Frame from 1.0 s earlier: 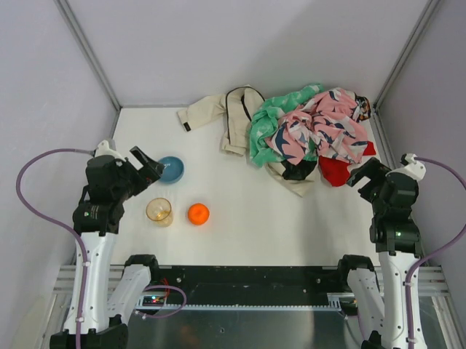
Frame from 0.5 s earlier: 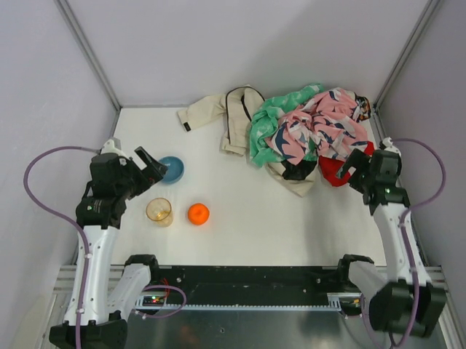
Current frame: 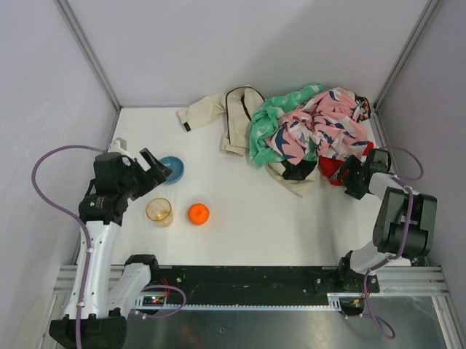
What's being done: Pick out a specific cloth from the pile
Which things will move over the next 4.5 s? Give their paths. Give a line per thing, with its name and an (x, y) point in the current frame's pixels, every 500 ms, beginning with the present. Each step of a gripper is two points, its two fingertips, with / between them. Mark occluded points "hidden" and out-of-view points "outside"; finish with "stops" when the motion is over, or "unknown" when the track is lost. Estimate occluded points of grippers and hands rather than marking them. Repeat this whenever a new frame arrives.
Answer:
red cloth: (344, 162) (342, 156) (340, 152) (350, 123) (358, 81) (336, 78) (294, 118) (265, 176) (250, 199) (249, 200)
pink patterned cloth: (323, 127) (320, 125) (319, 124) (314, 114) (310, 114) (313, 125) (318, 129) stops
black and orange patterned cloth: (360, 109) (360, 109) (360, 109) (344, 132) (341, 140) (350, 133) (357, 126) (360, 123) stops
left gripper: (144, 151)/(170, 172) (145, 150)/(171, 172) (145, 151)/(172, 173) (146, 151)/(172, 173) (144, 150)/(170, 171) (143, 150)/(170, 171) (144, 153)/(172, 173) (146, 158)/(173, 178) stops
right gripper: (334, 177)/(347, 191) (333, 158)/(342, 169) (338, 152)/(342, 157) (354, 94)/(356, 100) (375, 24)/(378, 31) (355, 2)/(358, 5) (319, 49)/(322, 54) (265, 128)/(268, 132) (261, 190)/(265, 194) (261, 188)/(258, 212)

